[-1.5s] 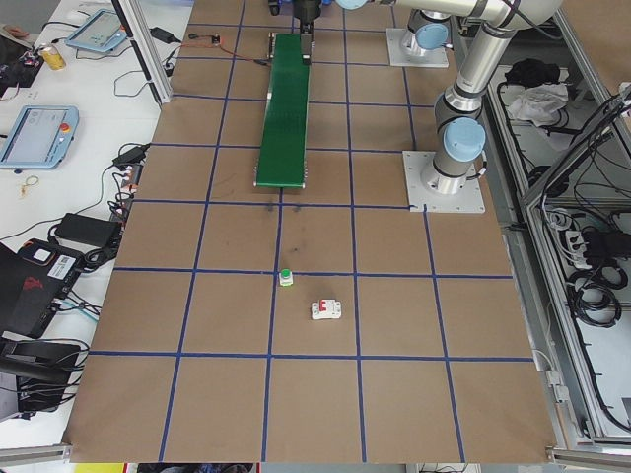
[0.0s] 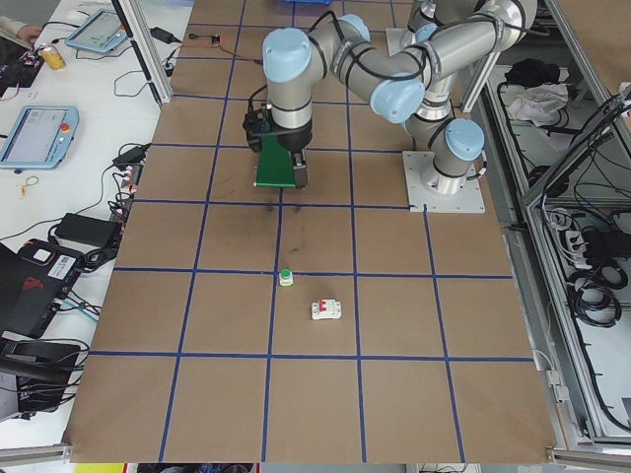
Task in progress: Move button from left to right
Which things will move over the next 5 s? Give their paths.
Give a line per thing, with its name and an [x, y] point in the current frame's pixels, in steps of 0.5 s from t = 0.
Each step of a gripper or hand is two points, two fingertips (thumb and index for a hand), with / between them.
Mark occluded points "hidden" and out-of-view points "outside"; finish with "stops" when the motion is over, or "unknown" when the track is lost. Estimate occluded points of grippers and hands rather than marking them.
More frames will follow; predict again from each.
right gripper (nearer arm): [301, 188]/[300, 174] [291, 224]/[291, 209] [282, 259]/[282, 244] [273, 293]/[274, 277] [277, 291]/[278, 276] [279, 292]/[280, 276] [280, 295]/[281, 279] [284, 294]/[281, 280] [283, 292]/[279, 279] [281, 291]/[278, 278] [278, 293]/[277, 279]

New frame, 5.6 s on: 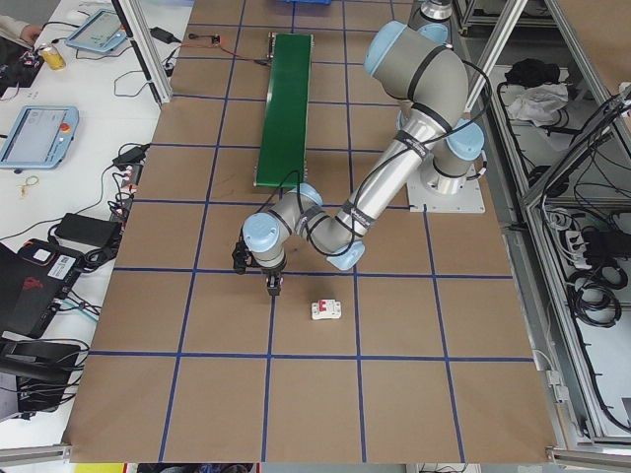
right gripper (nearer arm): [274, 296]/[276, 281] [272, 296]/[277, 281] [270, 297]/[278, 282] [267, 298]/[280, 281] [264, 298]/[281, 280] [261, 297]/[281, 278] [259, 297]/[281, 276] [257, 296]/[281, 275] [258, 293]/[278, 275] [258, 289]/[276, 275] [260, 278]/[274, 267]
human hand: [36, 32]/[41, 33] [36, 32]/[41, 33] [36, 32]/[41, 33] [36, 32]/[41, 33] [36, 32]/[41, 33] [45, 29]/[53, 28] [62, 26]/[73, 20] [76, 23]/[90, 13] stops

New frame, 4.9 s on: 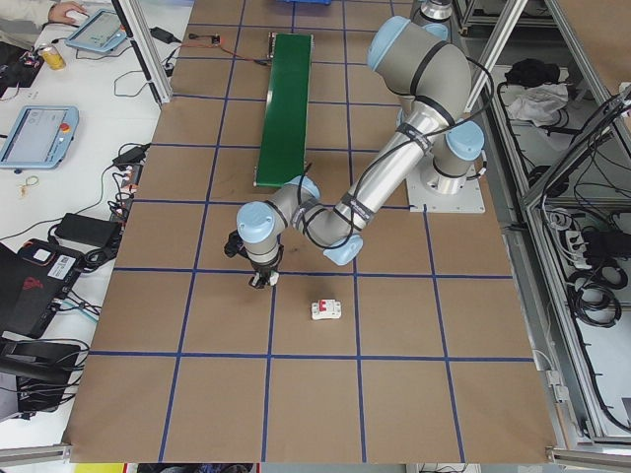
green-capped white push button: [271, 276] [271, 233] [272, 191] [272, 151] [275, 150] [278, 150] [280, 149] [281, 147] [282, 144] [282, 142] hidden
right gripper (nearer arm): [258, 287]/[274, 275] [265, 242]/[272, 232] [272, 196]/[269, 189] [278, 154]/[267, 148] [282, 152]/[269, 148] [285, 151]/[271, 148] [288, 150]/[273, 148] [291, 151]/[271, 147] [293, 151]/[270, 147] [293, 151]/[269, 144] [290, 150]/[270, 136]

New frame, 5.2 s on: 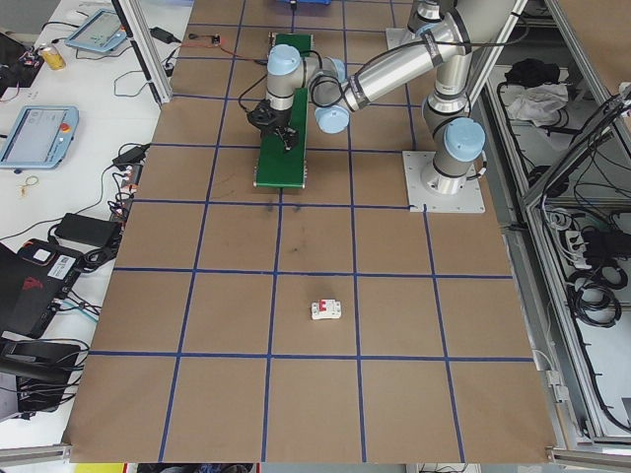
green-capped white push button: hidden hidden [287, 96] [287, 91] [288, 81] [289, 72] [290, 60] [290, 53] [291, 48] hidden hidden
right gripper (nearer arm): [289, 150]/[270, 134] [288, 103]/[278, 90] [287, 57]/[285, 46] [288, 36]/[290, 27] [291, 37]/[292, 28] stops
left gripper (farther arm): outside outside [286, 30]/[286, 22] [286, 31]/[286, 23] [286, 33]/[287, 25] [286, 35]/[287, 27] [285, 40]/[286, 31] [289, 47]/[289, 39] [291, 51]/[291, 43] outside outside

